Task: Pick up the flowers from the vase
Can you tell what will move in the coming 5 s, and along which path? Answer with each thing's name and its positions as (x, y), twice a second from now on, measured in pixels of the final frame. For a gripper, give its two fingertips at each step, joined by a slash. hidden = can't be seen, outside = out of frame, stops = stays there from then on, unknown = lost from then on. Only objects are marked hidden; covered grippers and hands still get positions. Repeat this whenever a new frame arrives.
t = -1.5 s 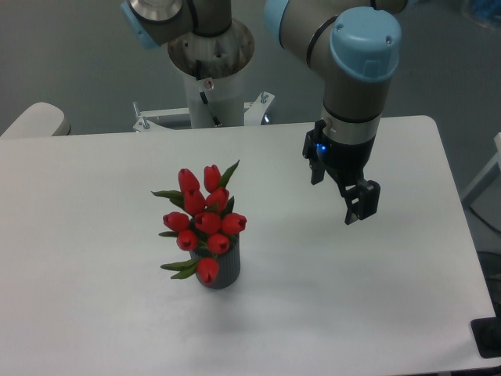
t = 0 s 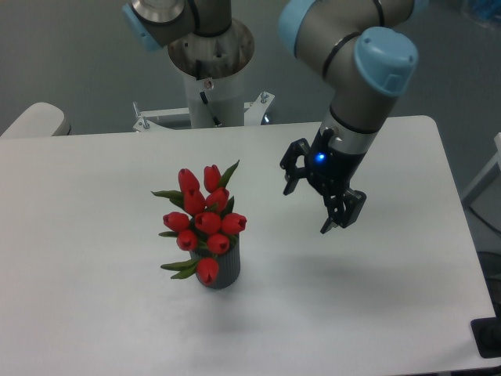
red tulip bouquet: (206, 227) (206, 227) (206, 227) (205, 228) (204, 228) (204, 228) (202, 229) (200, 230) (202, 219) (204, 208) (207, 197)
gripper: (325, 227)/(290, 193) (295, 232)/(260, 199) (258, 237)/(224, 200) (239, 240)/(208, 201) (228, 247)/(199, 208) (222, 247)/(194, 208) (219, 253)/(192, 214) (210, 251)/(194, 229) (210, 250)/(199, 234) (211, 239)/(199, 223) (210, 219)/(195, 203)

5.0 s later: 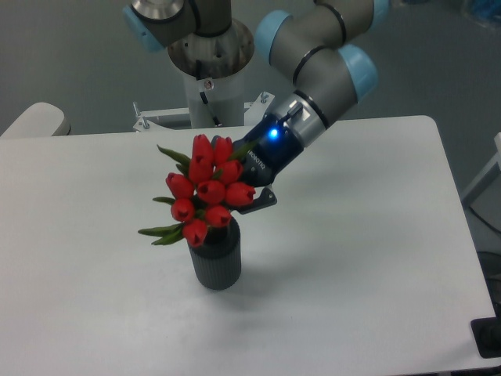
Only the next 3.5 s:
red tulip bouquet: (207, 197) (216, 178) (223, 150) (268, 149) (325, 156) (398, 202) (420, 224) (420, 228)
gripper: (210, 219)/(195, 203) (216, 208)/(200, 191) (226, 186)/(208, 169) (226, 159)/(206, 141) (303, 183)/(281, 168) (388, 231)/(367, 218) (413, 247)/(392, 234) (411, 250)/(390, 238)

